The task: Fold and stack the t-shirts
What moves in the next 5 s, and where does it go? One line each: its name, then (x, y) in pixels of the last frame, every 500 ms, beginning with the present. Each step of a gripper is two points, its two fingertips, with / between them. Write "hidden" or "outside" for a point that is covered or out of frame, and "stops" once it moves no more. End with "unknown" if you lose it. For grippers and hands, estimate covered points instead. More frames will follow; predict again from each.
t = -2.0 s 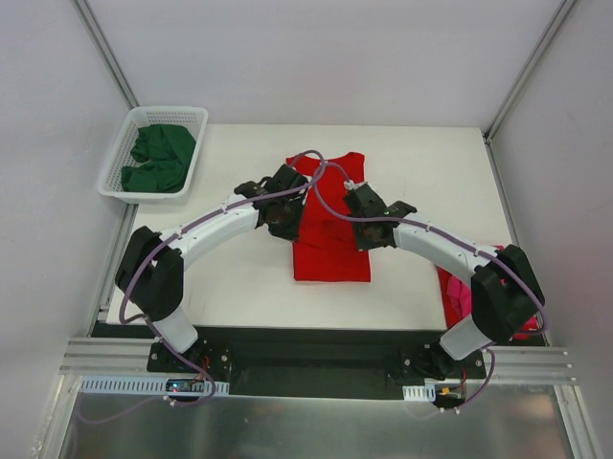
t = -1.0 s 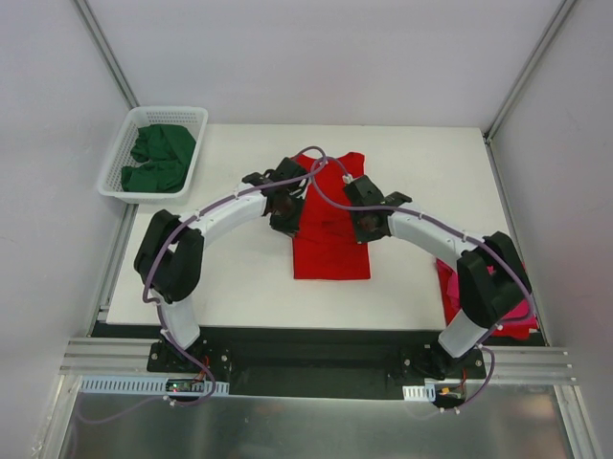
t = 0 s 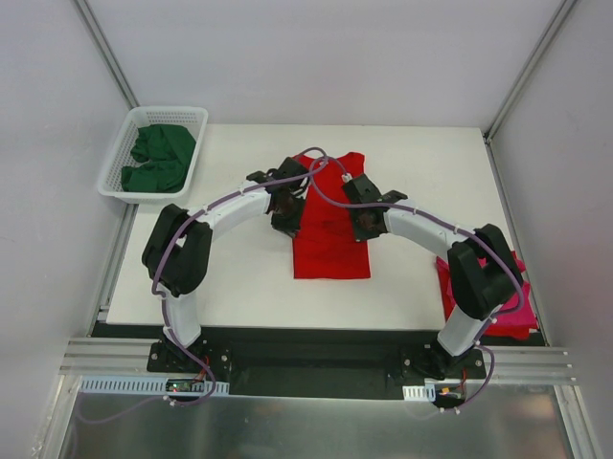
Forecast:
robot's left gripper: (294, 235)/(295, 236) (271, 228)/(302, 236) (262, 235)/(296, 243) (264, 255)/(296, 262) (277, 261)/(306, 262) (284, 269)/(307, 262) (284, 270)/(307, 262) (298, 233)/(321, 227) (290, 234)/(314, 227) (290, 228)/(314, 222) (291, 229)/(315, 223)
robot's right gripper: (363, 237)/(363, 237) (355, 238)/(384, 232) (344, 233)/(375, 227) (342, 248)/(372, 241) (354, 259)/(381, 261) (356, 261)/(376, 269) (361, 264)/(382, 271) (362, 234)/(384, 241) (356, 220)/(377, 228) (347, 222)/(366, 229) (343, 218)/(361, 223)

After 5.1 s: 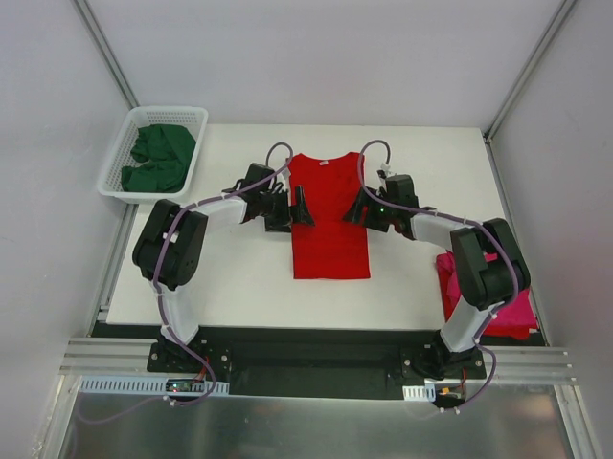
robot's left gripper: (292, 229)/(315, 223) (295, 227)/(314, 222) (304, 224)/(306, 224) (305, 225)/(306, 225) (303, 222)/(304, 222) (305, 210)/(306, 210) (301, 213)/(312, 212) (297, 231)/(321, 230) (292, 252)/(317, 253) (287, 261)/(312, 260) (298, 265)/(319, 262)
robot's right gripper: (343, 218)/(360, 223) (345, 220)/(358, 223) (350, 221)/(352, 222) (353, 223)/(353, 223) (354, 216)/(354, 216) (356, 210)/(356, 210) (350, 210)/(363, 213) (349, 213)/(374, 217) (354, 232)/(380, 237) (353, 249)/(378, 255) (353, 250)/(374, 257)

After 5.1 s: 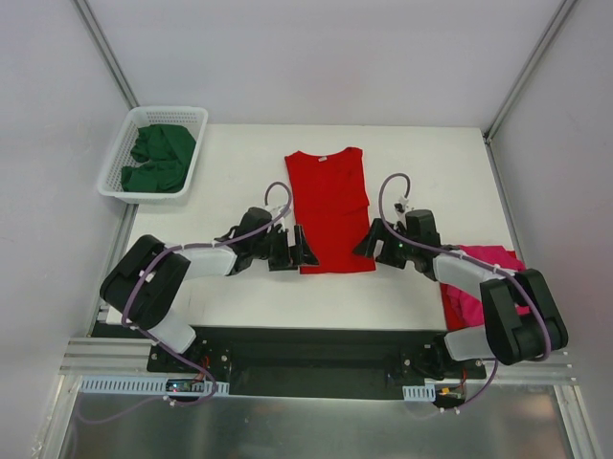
robot's right gripper: (353, 251)/(374, 259) (353, 256)/(374, 263) (347, 252)/(366, 259) (357, 266)/(379, 275) (354, 262)/(375, 270) (366, 260)/(382, 272) (372, 259)/(374, 275) (368, 254)/(375, 269) (369, 259)/(383, 273) (366, 259)/(381, 272) (359, 256)/(374, 268)

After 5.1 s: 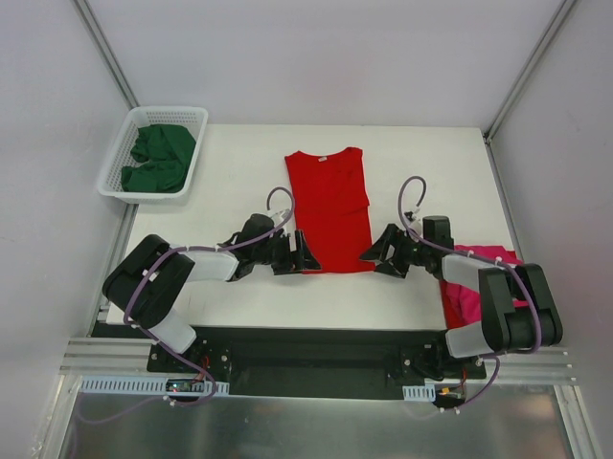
red t-shirt: (331, 212) (331, 212) (330, 214) (326, 219) (326, 228) (325, 235) (323, 236) (323, 235) (321, 240) stops
robot's left gripper: (299, 270)/(317, 267) (300, 271)/(308, 270) (302, 273)/(303, 273) (293, 278)/(294, 277) (285, 284)/(286, 284) (285, 294)/(286, 294) (288, 298)/(289, 298) (295, 283)/(296, 283) (292, 289)/(293, 289) (286, 289)/(287, 289) (288, 270)/(289, 270)
robot's right gripper: (359, 257)/(373, 268) (365, 266)/(368, 268) (365, 268)/(365, 268) (355, 275)/(355, 275) (351, 288)/(351, 288) (351, 300)/(351, 300) (354, 300)/(354, 300) (353, 291)/(353, 291) (356, 294)/(356, 294) (356, 289)/(356, 289) (356, 274)/(356, 274)

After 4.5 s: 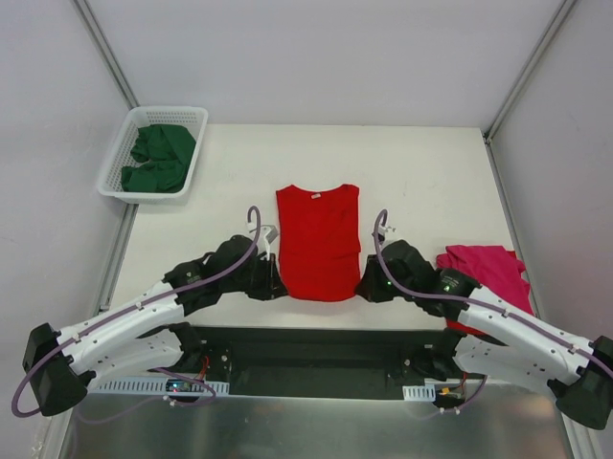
red t-shirt: (319, 244) (317, 240) (317, 238) (316, 234) (315, 232) (316, 229) (316, 226) (316, 223) (316, 218) (316, 214) (316, 213)
robot's left gripper: (286, 291)/(287, 291) (288, 270)/(289, 270) (286, 269)/(287, 269) (278, 254)/(279, 254) (278, 240)/(279, 240) (279, 229)/(280, 229) (279, 215)/(280, 215) (278, 201)/(279, 201) (279, 192)/(280, 192) (282, 181)/(283, 181) (282, 182)/(283, 182)
robot's right gripper: (356, 290)/(356, 290) (356, 275)/(356, 275) (353, 265)/(353, 265) (354, 249)/(354, 249) (352, 241)/(352, 241) (352, 225)/(352, 225) (353, 216)/(353, 216) (353, 200)/(353, 200) (350, 192)/(350, 192) (348, 182)/(348, 182) (345, 180)/(345, 180)

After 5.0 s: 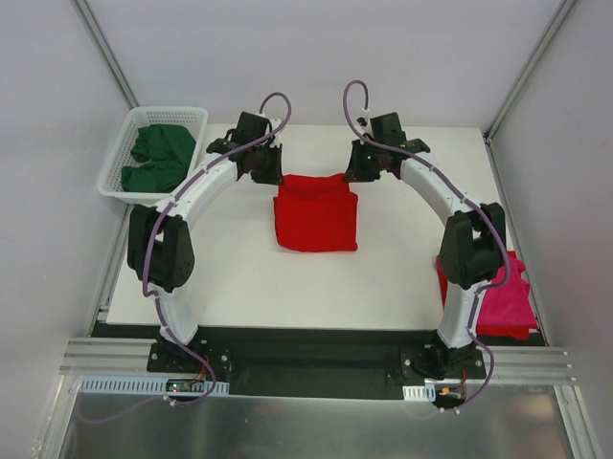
red t-shirt: (316, 213) (316, 214) (316, 214) (316, 215) (316, 216) (316, 215) (316, 216) (317, 217) (319, 220) (309, 232) (282, 236)
robot's left gripper: (282, 182)/(283, 182) (285, 183)/(286, 183) (287, 184)/(289, 184) (288, 187)/(289, 187) (286, 198)/(287, 198) (265, 199)/(293, 203) (266, 186)/(296, 190) (264, 196)/(295, 200) (246, 184)/(280, 188) (242, 191)/(276, 196) (234, 193)/(269, 198)
robot's right gripper: (345, 180)/(345, 180) (345, 182)/(345, 182) (345, 183)/(345, 183) (344, 185)/(344, 185) (345, 190)/(345, 190) (338, 194)/(363, 196) (309, 195)/(335, 192) (311, 218)/(336, 215) (319, 238)/(344, 228) (303, 262)/(329, 252) (265, 258)/(292, 262)

